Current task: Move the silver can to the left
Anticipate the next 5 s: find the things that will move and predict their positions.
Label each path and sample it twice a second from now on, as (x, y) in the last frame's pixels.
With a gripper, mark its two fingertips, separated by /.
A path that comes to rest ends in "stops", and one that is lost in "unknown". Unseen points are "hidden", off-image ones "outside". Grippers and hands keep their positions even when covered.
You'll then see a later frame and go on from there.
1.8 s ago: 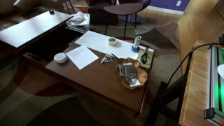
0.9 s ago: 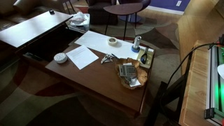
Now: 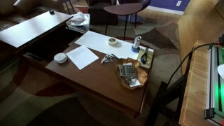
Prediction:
gripper: outside outside outside outside outside outside outside outside/(166, 0) outside outside (166, 9)/(150, 8)

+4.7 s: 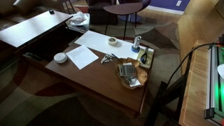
gripper: outside (164, 18)/(149, 18) (160, 34)/(147, 34) (158, 34)/(146, 34) (152, 35)/(141, 35) (149, 34)/(138, 34) (151, 28)/(140, 28) (143, 27)/(133, 24) (147, 29)/(138, 28) (148, 35)/(139, 35) (145, 38)/(136, 37)

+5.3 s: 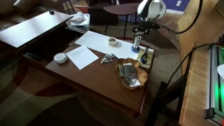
silver can: (137, 43) (137, 43) (137, 43) (137, 43) (137, 43) (137, 42) (137, 41) (140, 44) (140, 47) (129, 51) (113, 57)
gripper: (143, 38)/(134, 36) (143, 38)/(134, 37) (144, 40)/(136, 40) (140, 41)/(135, 41) (141, 39)/(134, 39) (140, 39)/(135, 39) (140, 34)/(135, 34) (144, 32)/(138, 33) (145, 39)/(139, 40) (131, 45)/(125, 45) (115, 50)/(110, 51)

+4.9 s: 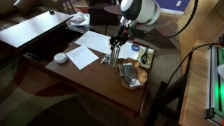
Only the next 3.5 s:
silver can: (114, 56) (110, 58) (109, 58) (110, 57) (112, 58) stops
gripper: (118, 49)/(112, 50) (114, 49)/(109, 50) (108, 51)/(104, 54) (111, 50)/(108, 54) (113, 51)/(109, 55) (113, 53)/(109, 57) (114, 52)/(109, 58) (108, 46)/(100, 50)

